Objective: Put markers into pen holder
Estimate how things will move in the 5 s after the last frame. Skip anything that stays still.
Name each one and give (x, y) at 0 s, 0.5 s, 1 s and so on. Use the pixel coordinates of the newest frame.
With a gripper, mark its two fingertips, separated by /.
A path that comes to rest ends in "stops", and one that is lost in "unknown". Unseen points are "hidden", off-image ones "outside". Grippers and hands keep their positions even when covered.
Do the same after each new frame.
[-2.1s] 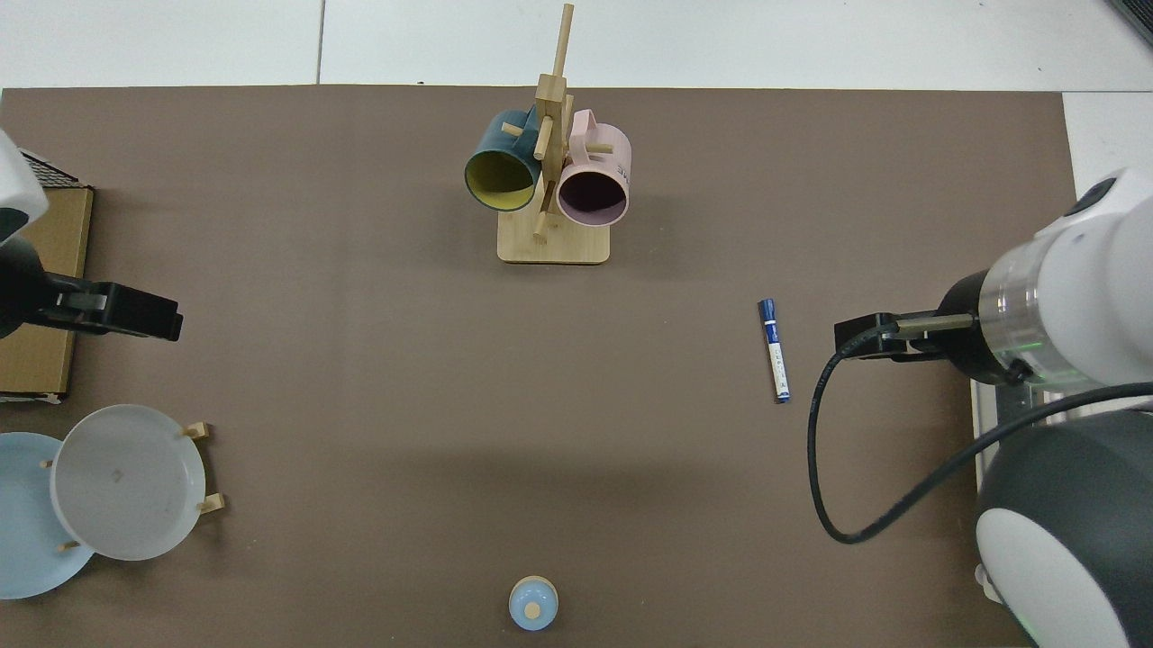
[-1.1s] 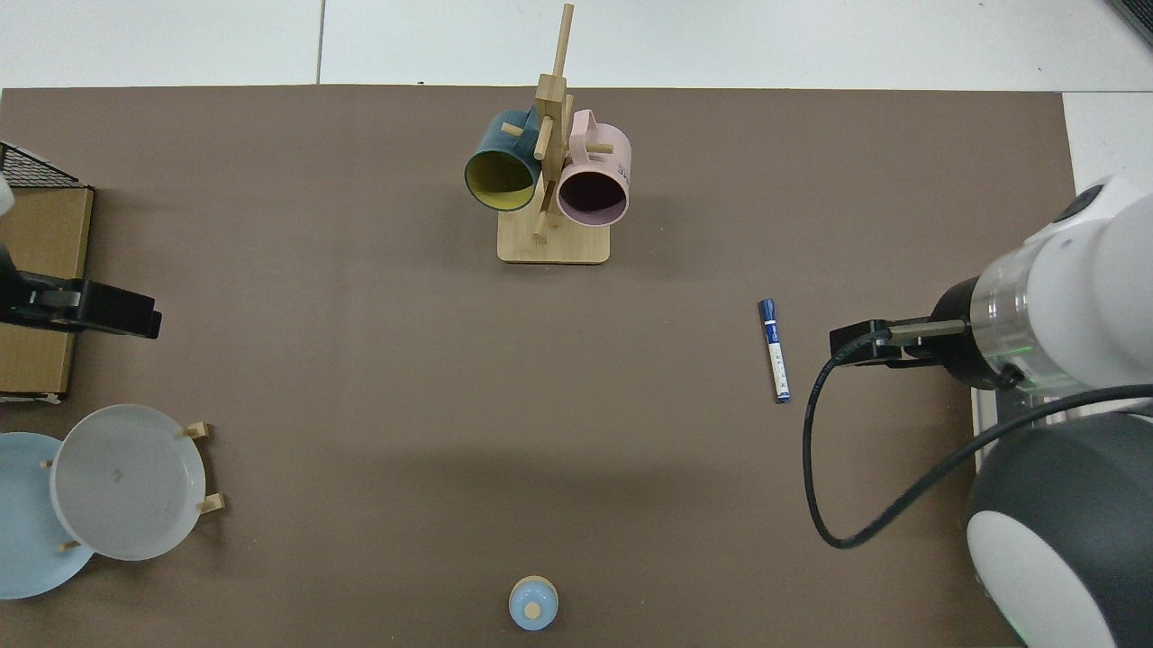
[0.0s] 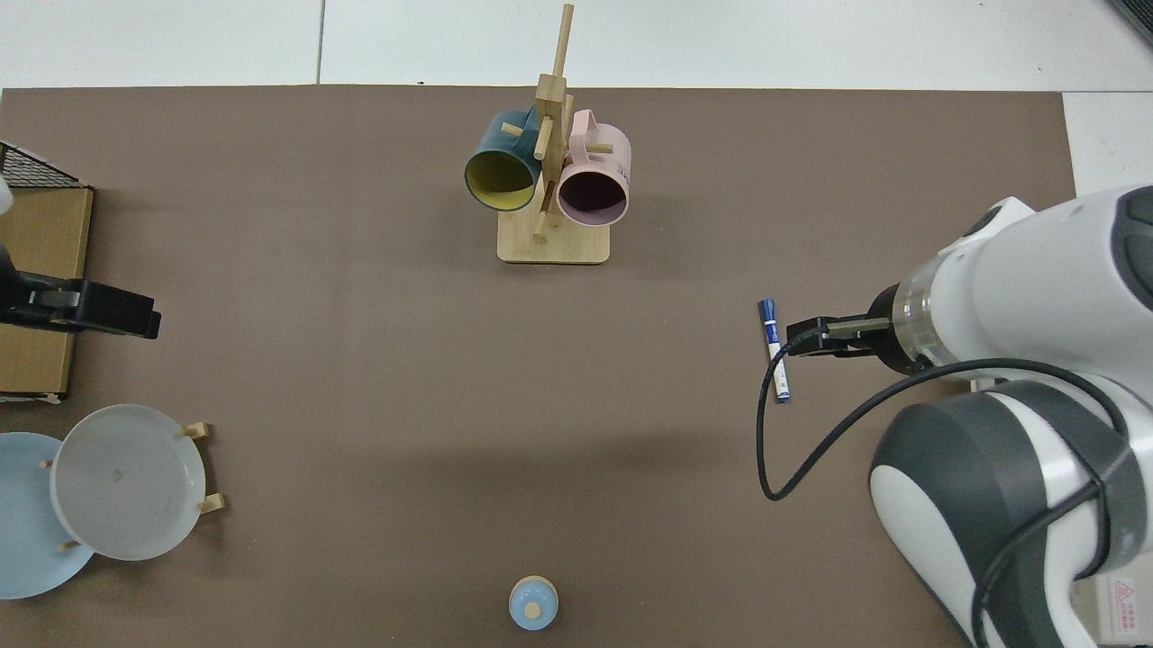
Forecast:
blue and white marker: (775, 351) (775, 351) (775, 351) (775, 351) (774, 351) (773, 351) (791, 345) (842, 366) (812, 407) (623, 432) (519, 412)
robot's left gripper: (151, 326)/(44, 319) (151, 329)/(43, 322) (154, 340)/(47, 332) (159, 353)/(53, 345) (160, 367)/(54, 358) (161, 367)/(55, 359) (161, 367)/(56, 359) (182, 368)/(76, 357) (177, 358)/(78, 329) (178, 371)/(113, 299) (281, 394)/(243, 308)
robot's right gripper: (890, 344)/(802, 346) (829, 324)/(756, 326) (801, 331)/(735, 332) (799, 325)/(738, 327) (792, 326)/(754, 328) (772, 328)/(762, 329) (785, 318)/(774, 318) (844, 335)/(830, 335) (833, 366)/(818, 362) (666, 407)/(656, 394) (543, 414)/(538, 400)

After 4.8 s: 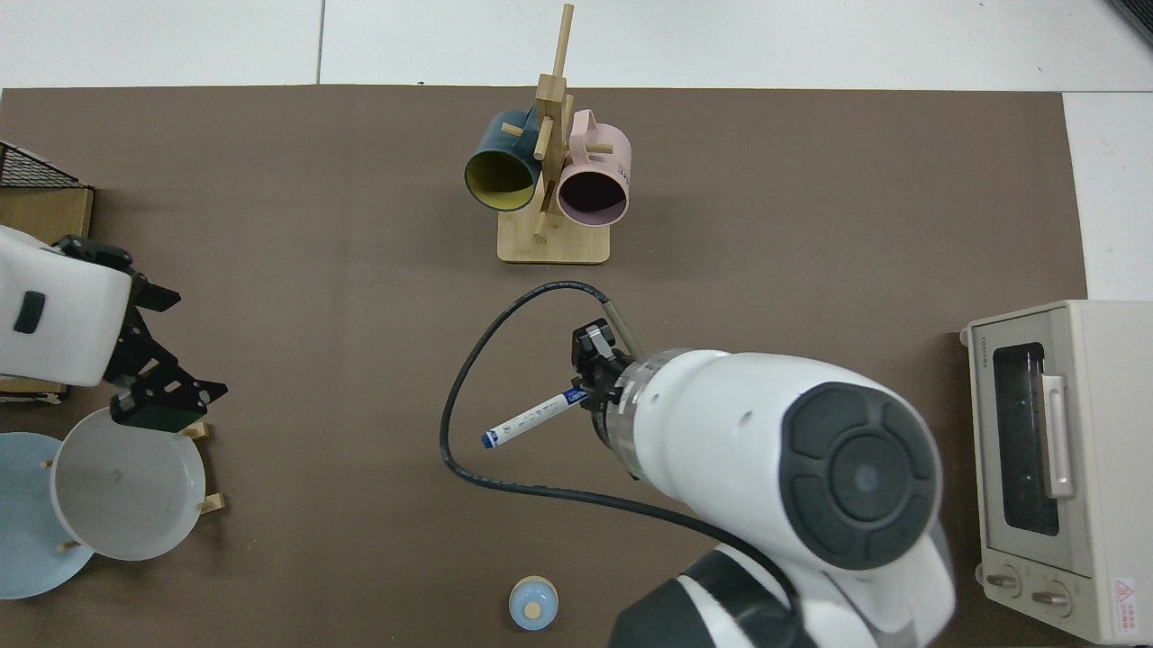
blue and white marker: (546, 412) (472, 412) (477, 399) (476, 394) (473, 391) (422, 362) (340, 332) (196, 294) (53, 259) hidden hidden
robot's left gripper: (220, 392)/(178, 308) (382, 410)/(353, 327) (443, 431)/(418, 357) (454, 423)/(441, 382) (454, 411)/(448, 395) (426, 398)/(420, 384) (306, 364)/(299, 350) (156, 335)/(145, 322) outside outside outside
robot's right gripper: (584, 399)/(578, 384) (513, 408)/(509, 393) (517, 397)/(514, 382) (518, 393)/(514, 379) (519, 389)/(516, 374) (575, 381)/(553, 313) (705, 367)/(636, 317) (824, 366)/(733, 353) (911, 365)/(816, 366) (963, 343)/(861, 348) (980, 334)/(878, 338)

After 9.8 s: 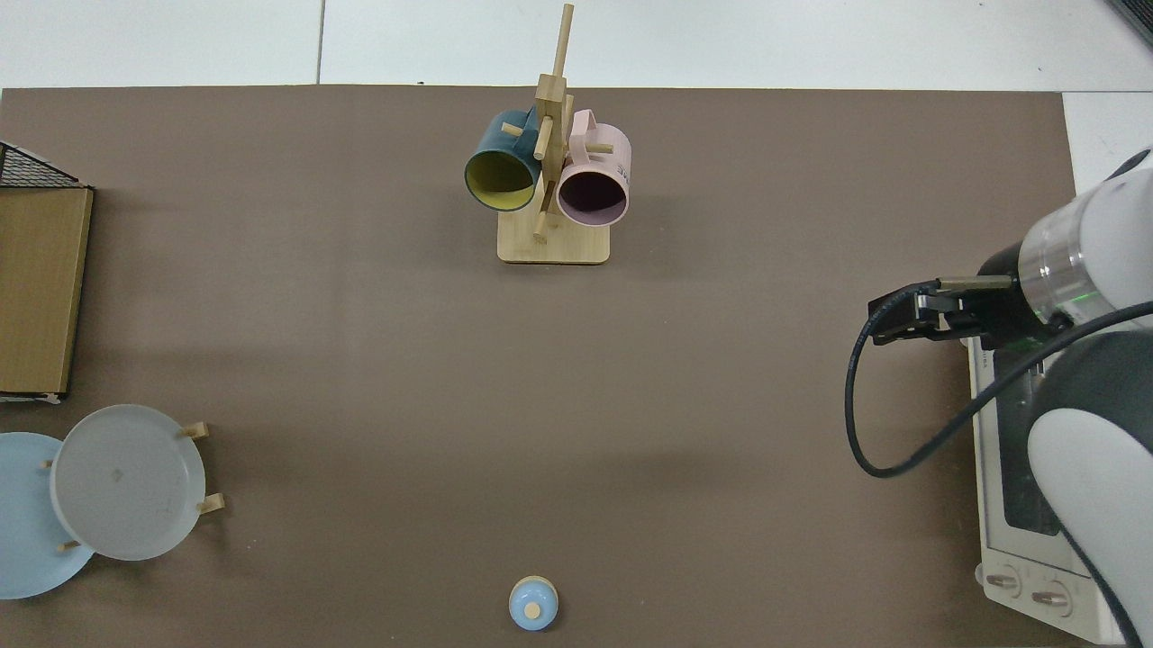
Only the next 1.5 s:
robot's left gripper: outside outside (65, 333)/outside (155, 346)/(55, 321)

